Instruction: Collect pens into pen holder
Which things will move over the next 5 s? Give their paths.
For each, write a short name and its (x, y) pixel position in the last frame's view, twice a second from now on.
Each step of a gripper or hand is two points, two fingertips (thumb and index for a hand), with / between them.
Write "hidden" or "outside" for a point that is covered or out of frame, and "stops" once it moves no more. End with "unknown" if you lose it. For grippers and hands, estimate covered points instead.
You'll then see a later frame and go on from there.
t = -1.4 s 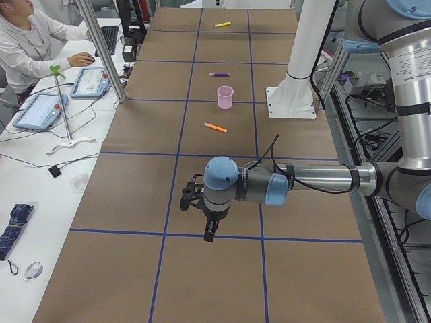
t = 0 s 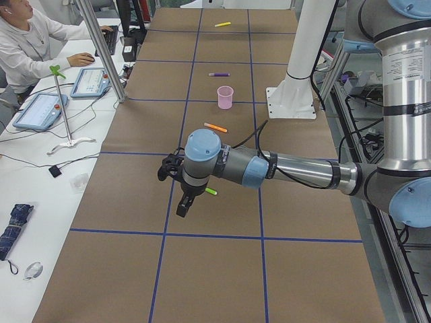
yellow pen: (223, 24) (223, 24) (223, 24) (223, 24) (223, 24) (223, 24) (223, 25) (218, 25) (208, 26) (198, 31) (197, 42)
human hand on the right: (104, 32)/(112, 30) (103, 33)/(110, 30) (102, 33)/(108, 31) (100, 32)/(103, 29) (92, 26)/(93, 22) (84, 19)/(83, 14) (56, 16)/(54, 10) (30, 17)/(27, 12) (31, 20)/(27, 18) stops
robot's left gripper: (184, 214)/(195, 193) (178, 207)/(190, 187) (177, 206)/(190, 186) (177, 206)/(190, 186) (177, 207)/(191, 187) (177, 207)/(191, 187) (177, 207)/(191, 187) (177, 207)/(191, 187) (177, 206)/(190, 186) (174, 202)/(188, 183) (172, 200)/(187, 181)
robot's right gripper: (210, 3)/outside (217, 13)/(214, 7) (221, 21)/(219, 15) (222, 25)/(220, 20) (220, 26)/(218, 23) (220, 27)/(218, 25) (220, 27)/(219, 26) (217, 27)/(216, 26) (205, 27)/(204, 26) (194, 34)/(193, 33) (189, 39)/(187, 39)

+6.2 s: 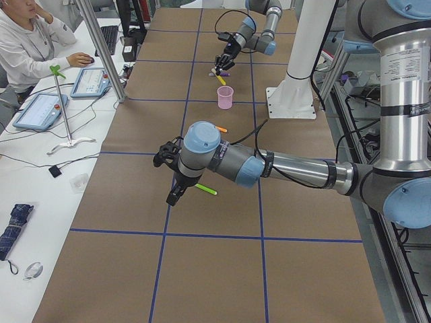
yellow pen: (218, 77) (223, 91) (224, 96) stops
robot's left gripper: (173, 202)/(187, 183) (173, 203)/(187, 184) (175, 206)/(189, 186) (177, 198)/(191, 179) (189, 197)/(199, 179) (190, 195)/(199, 179) (189, 191)/(197, 177) (192, 188)/(196, 181) (194, 187)/(196, 182) stops
robot's right gripper: (217, 76)/(215, 75) (222, 79)/(218, 77) (219, 75)/(210, 71) (198, 53)/(194, 48) (190, 28)/(187, 22) (196, 12)/(192, 6) (200, 9)/(197, 3) stops

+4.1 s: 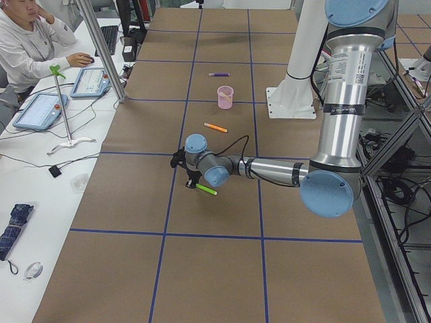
green pen: (204, 188) (204, 188) (204, 189) (202, 172) (200, 155) hidden hidden hidden hidden hidden hidden
robot's left gripper: (194, 187)/(197, 183) (195, 189)/(198, 184) (196, 188)/(198, 185) (196, 181)/(198, 178) (191, 136)/(193, 133) (198, 90)/(201, 88) (210, 73)/(213, 71) (215, 74)/(217, 73) (218, 75)/(222, 73) (214, 76)/(227, 68) (214, 77)/(226, 68)

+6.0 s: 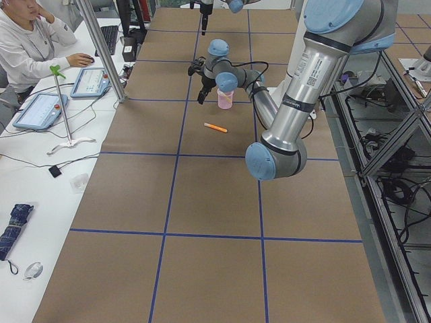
robot's right gripper: (204, 39)/(205, 32) (213, 60)/(214, 52) (217, 70)/(217, 63) (217, 77)/(217, 72) (217, 77)/(217, 74) (217, 76)/(217, 74) (215, 74)/(214, 72) (205, 67)/(204, 66) (209, 69)/(209, 68) (219, 75)/(218, 73) (222, 79)/(221, 78)

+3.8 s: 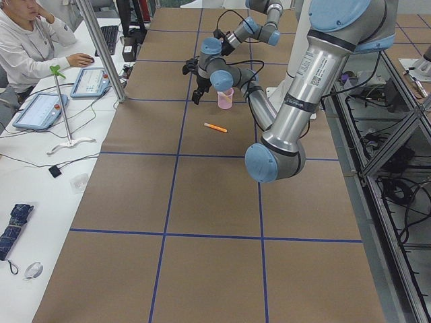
robot's left gripper: (197, 104)/(206, 93) (197, 105)/(206, 94) (197, 105)/(206, 94) (197, 105)/(206, 94) (197, 106)/(206, 94) (197, 106)/(206, 95) (197, 106)/(206, 95) (199, 112)/(207, 101) (203, 121)/(210, 110) (204, 127)/(211, 117) (210, 127)/(215, 120)
robot's right gripper: (205, 67)/(205, 66) (217, 73)/(216, 71) (221, 78)/(220, 76) (224, 81)/(222, 80) (224, 83)/(222, 82) (224, 84)/(221, 81) (226, 83)/(217, 76) (207, 77)/(201, 71) (193, 56)/(191, 50) (191, 37)/(190, 31) (192, 29)/(190, 23)

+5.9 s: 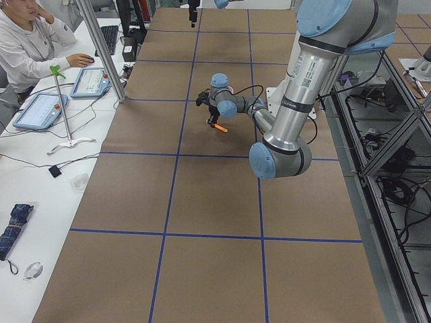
orange pen: (217, 127) (217, 120) (216, 92) (215, 70) hidden hidden hidden (225, 92) stops
robot's left gripper: (213, 127)/(214, 125) (212, 116)/(214, 114) (214, 82)/(216, 80) (211, 70)/(214, 68) (215, 74)/(218, 72) (220, 75)/(222, 73) (219, 76)/(223, 73) (214, 79)/(228, 70) (196, 92)/(210, 83) (170, 117)/(183, 105) (149, 160)/(166, 146)
robot's right gripper: (193, 28)/(191, 21) (192, 27)/(190, 20) (191, 23)/(188, 16) (190, 20)/(187, 14) (190, 20)/(187, 14) (190, 20)/(187, 13) (190, 20)/(187, 14) (189, 17)/(187, 10) (195, 8)/(194, 2) (209, 3)/outside (215, 3)/outside

